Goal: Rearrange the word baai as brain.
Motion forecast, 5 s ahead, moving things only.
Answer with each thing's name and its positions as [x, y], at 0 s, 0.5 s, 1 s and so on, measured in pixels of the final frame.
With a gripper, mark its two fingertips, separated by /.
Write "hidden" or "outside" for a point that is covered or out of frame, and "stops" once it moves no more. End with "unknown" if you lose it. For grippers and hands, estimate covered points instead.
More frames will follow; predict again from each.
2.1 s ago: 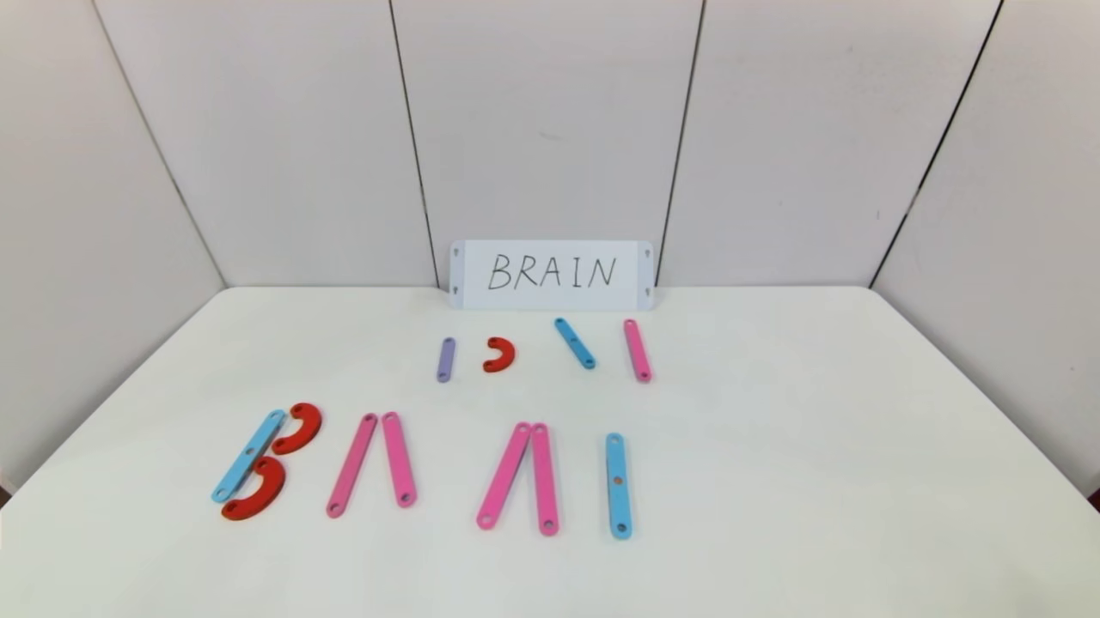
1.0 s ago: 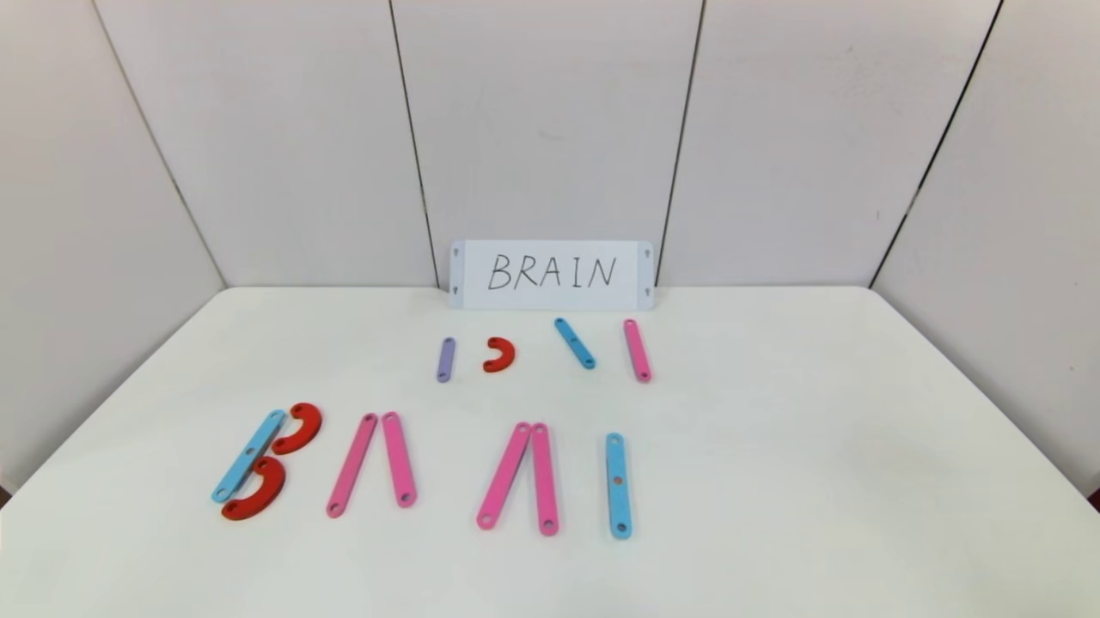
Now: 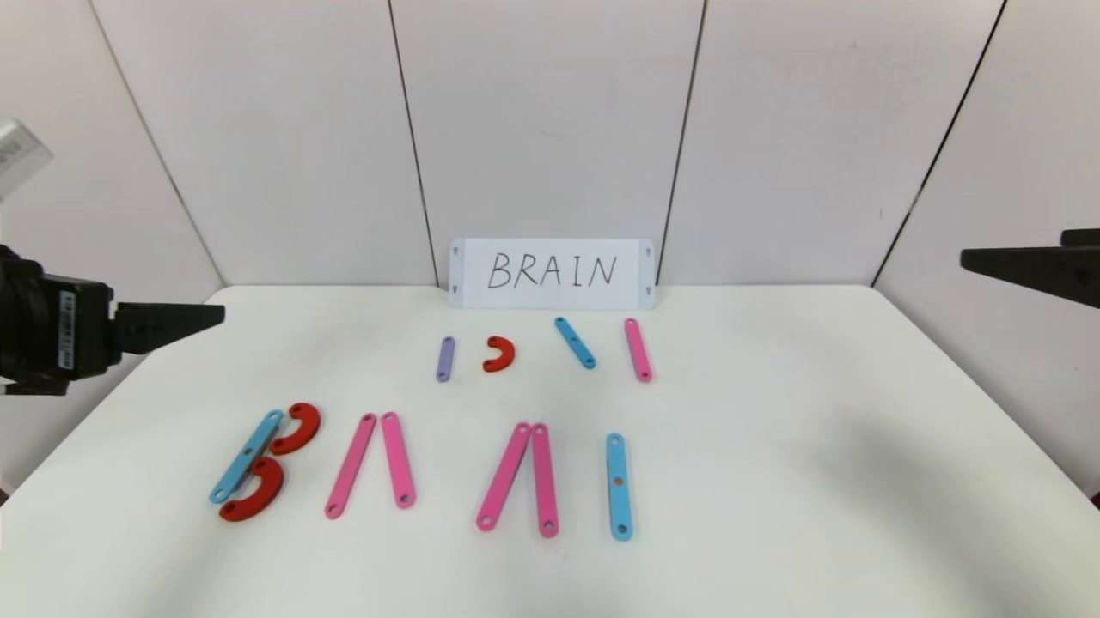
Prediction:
pink strip with blue underside: [399, 458] [399, 458] [399, 458] [399, 458] [399, 458] [399, 458] [400, 454] [402, 446] [404, 437] [385, 391] [362, 340]
robot's left gripper: [108, 298]/[212, 312] [200, 373]/[283, 398] [277, 419]/[365, 434] [343, 429]/[432, 421] [358, 444]/[443, 428] [362, 456]/[445, 440] [377, 457]/[433, 446] [398, 456]/[411, 454] [398, 442]/[411, 440] [363, 384]/[374, 384] [351, 334]/[361, 336]
robot's right gripper: [986, 251]/[1082, 240] [859, 285]/[936, 275] [828, 314]/[899, 304] [817, 328]/[888, 317] [816, 334]/[887, 323] [816, 337]/[886, 325] [814, 341]/[885, 329] [812, 339]/[882, 327] [807, 334]/[877, 322] [805, 338]/[875, 325] [792, 353]/[860, 338]

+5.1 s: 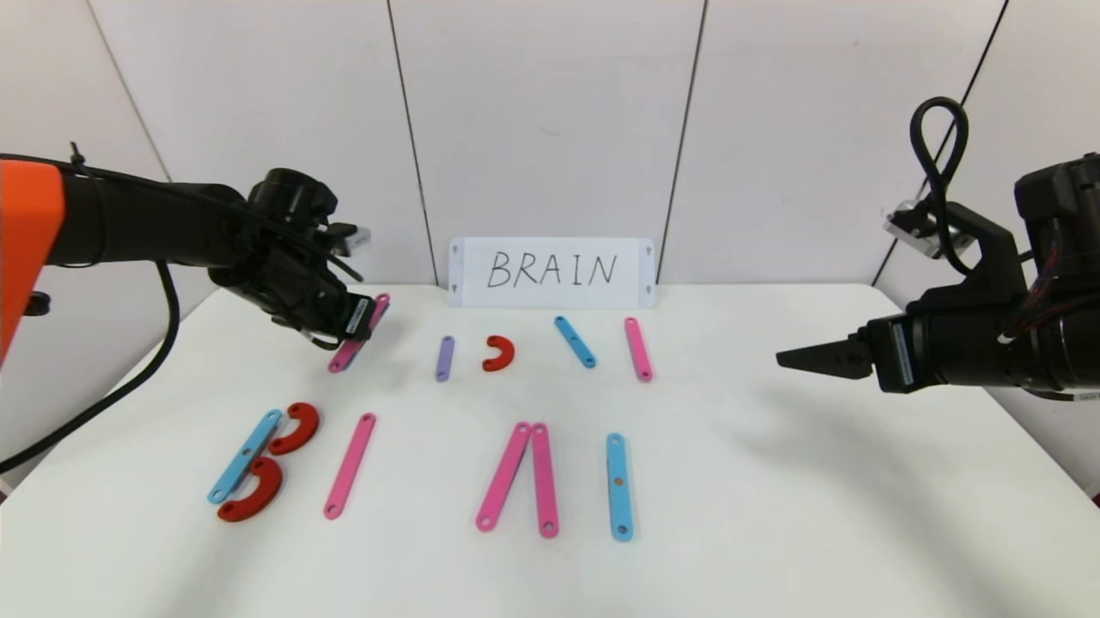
pink strip with blue underside: [359, 333] [355, 341] [352, 348] stops
robot's left gripper: [353, 333]/[363, 335] [359, 350]/[368, 352] [356, 351]/[370, 354] [338, 348]/[390, 358] [332, 338]/[391, 348] [291, 327]/[361, 328] [280, 382]/[359, 380] [294, 425]/[379, 420] [306, 449]/[389, 441] [314, 449]/[394, 442] [316, 455]/[385, 449]
robot's right gripper: [792, 353]/[859, 339] [789, 356]/[857, 342] [788, 359]/[855, 344] [787, 361]/[854, 346] [786, 362]/[854, 347] [786, 362]/[853, 347] [783, 364]/[850, 350] [780, 369]/[846, 354] [775, 373]/[841, 357] stops

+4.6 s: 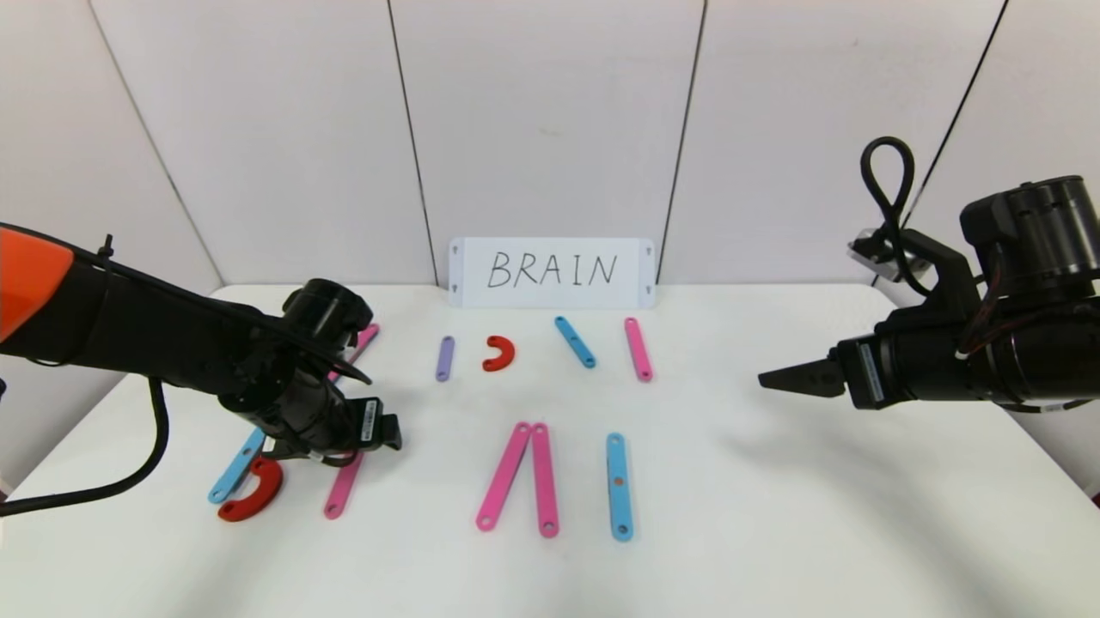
pink strip: [351, 465] [351, 465] [349, 465] [354, 433] [394, 401] [451, 375] [509, 349] [537, 351] [540, 356] stops
robot's left gripper: [312, 450]/[393, 443] [321, 455]/[381, 451] [345, 457]/[357, 456] [349, 435]/[360, 435] [371, 362]/[382, 362] [433, 318]/[443, 318] [504, 320]/[513, 319] [531, 333]/[540, 331] [535, 347]/[543, 346] [535, 347]/[550, 345] [519, 351]/[573, 343]
robot's right gripper: [772, 375]/[838, 359] [771, 376]/[837, 360] [771, 376]/[837, 360] [770, 376]/[835, 360] [775, 372]/[841, 357] [788, 361]/[855, 348] [793, 348]/[862, 335] stops

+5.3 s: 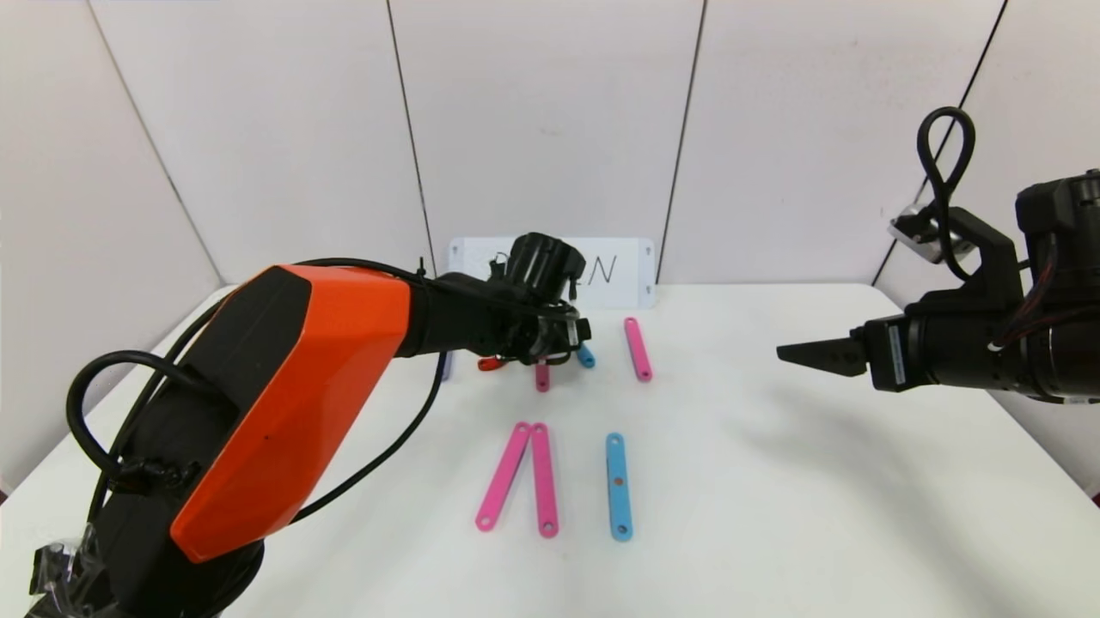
pink strip with blue underside: hidden hidden [349, 354] [349, 354] [349, 354] [348, 354] [348, 354] [347, 354] [348, 363] [349, 391] [350, 425]
robot's left gripper: [516, 343]/[578, 334] [500, 319]/[566, 313] [426, 325]/[495, 331] [353, 323]/[418, 333] [308, 330]/[372, 339] [310, 345]/[370, 351] [335, 352]/[356, 354] [342, 354]/[351, 355] [345, 353]/[355, 353] [333, 394]/[345, 393] [326, 430]/[339, 429]
robot's right gripper: [792, 348]/[860, 335] [792, 348]/[861, 335] [792, 348]/[860, 335] [784, 355]/[851, 342] [778, 363]/[845, 348] [775, 366]/[842, 351] stops

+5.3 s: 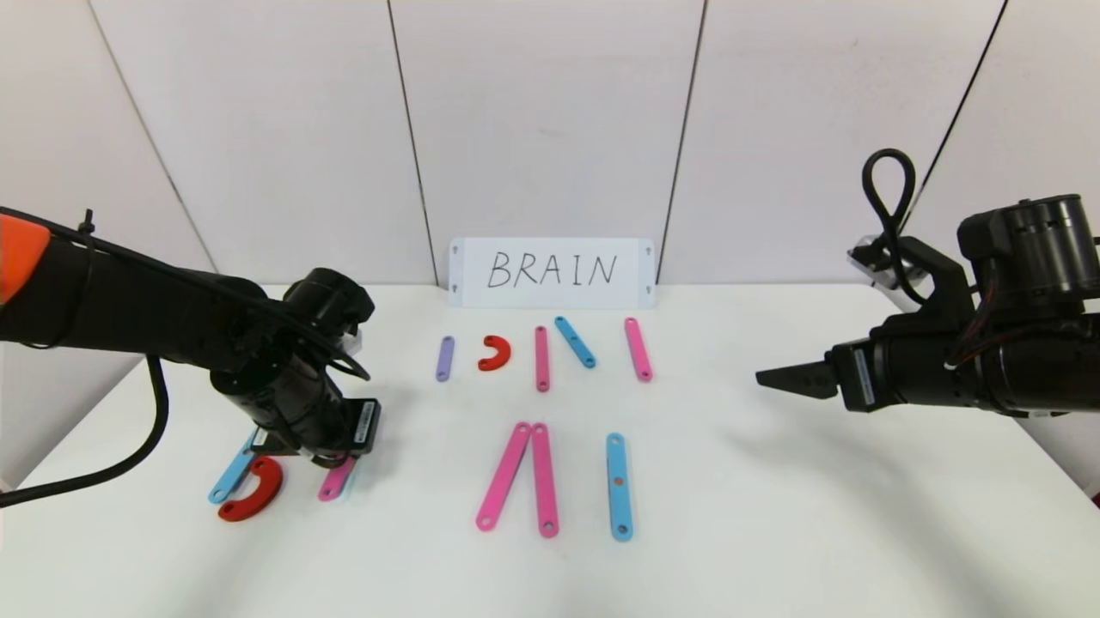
pink strip with blue underside: [351, 448] [359, 461] [357, 470] stops
robot's left gripper: [338, 450]/[351, 450] [349, 461]/[361, 461] [343, 465]/[369, 466] [318, 462]/[397, 463] [324, 421]/[406, 422] [359, 355]/[436, 355] [403, 323]/[475, 327] [442, 335]/[508, 345] [457, 340]/[520, 350] [463, 345]/[518, 352] [484, 350]/[496, 351]

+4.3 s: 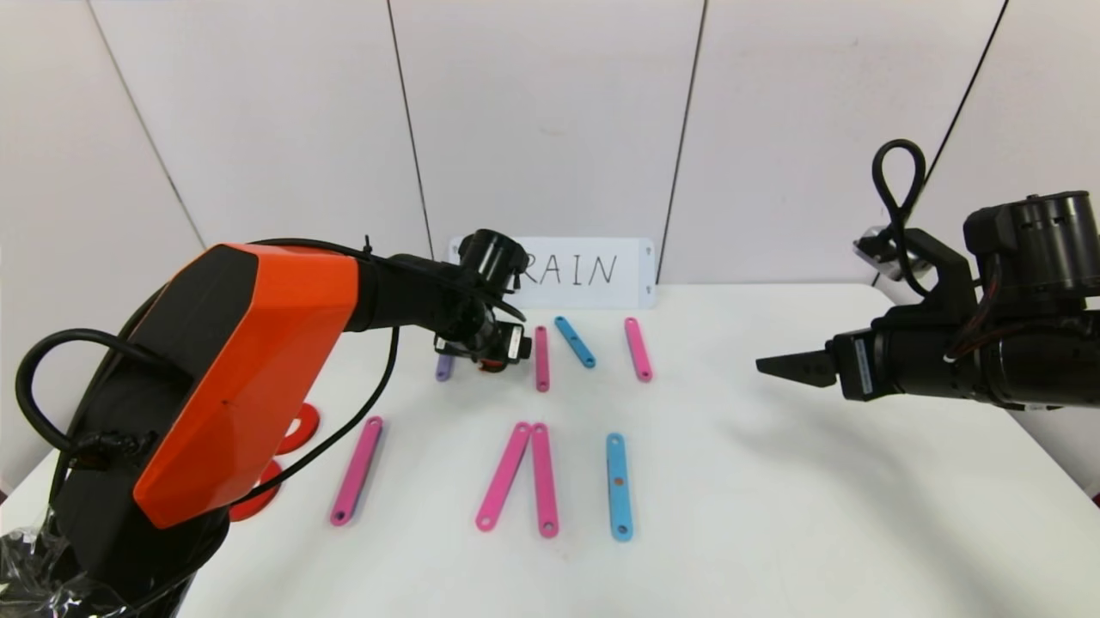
red curved piece: [495, 354] [491, 355] [485, 355] [463, 371] [442, 386] [421, 404] [408, 427] [402, 434] [402, 434] [408, 437] [411, 438]
robot's left gripper: [459, 342]/[520, 351] [477, 349]/[503, 351] [486, 351]/[494, 352] [488, 343]/[498, 344] [462, 357]/[472, 358] [427, 390]/[438, 390] [413, 416]/[425, 416] [406, 423]/[417, 425] [406, 423]/[418, 425] [397, 422]/[434, 426] [382, 410]/[458, 419]

